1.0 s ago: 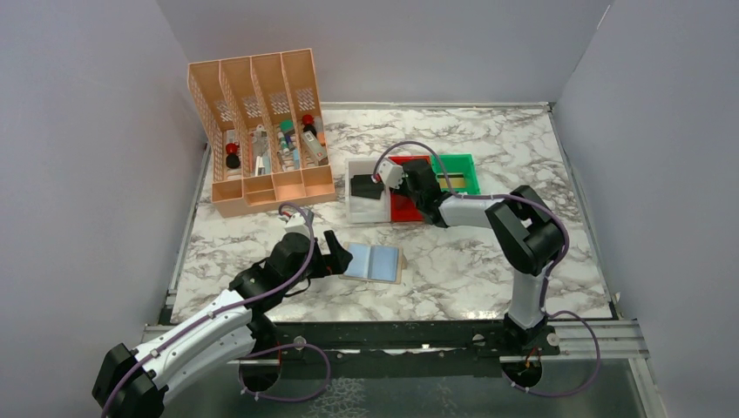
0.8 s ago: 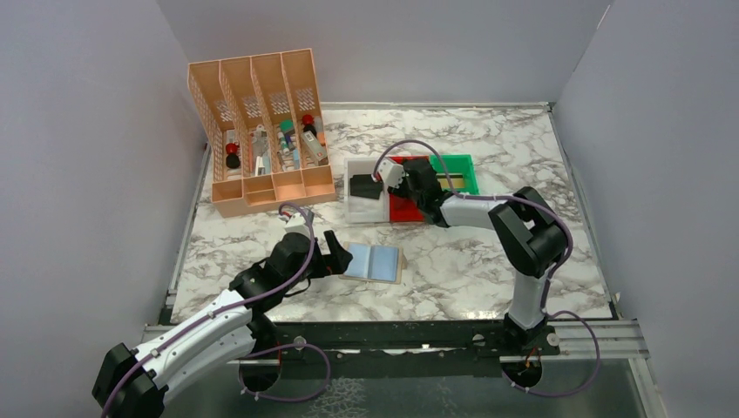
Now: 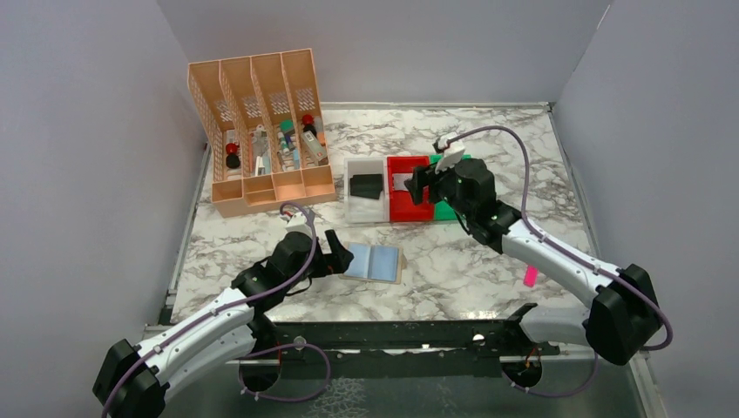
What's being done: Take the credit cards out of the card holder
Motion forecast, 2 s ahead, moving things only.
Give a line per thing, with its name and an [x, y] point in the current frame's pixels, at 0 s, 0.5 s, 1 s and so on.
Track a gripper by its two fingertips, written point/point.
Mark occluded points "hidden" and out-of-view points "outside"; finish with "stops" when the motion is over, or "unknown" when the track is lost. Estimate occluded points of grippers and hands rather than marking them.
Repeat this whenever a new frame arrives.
robot's left gripper: [324, 258]/[352, 254] [328, 260]/[355, 255] [327, 259]/[354, 253] [311, 236]/[341, 228] [278, 213]/[312, 201]
robot's right gripper: [405, 183]/[428, 173] [389, 265]/[406, 260] [405, 260]/[424, 256] [411, 222]/[443, 216] [475, 167]/[510, 175]

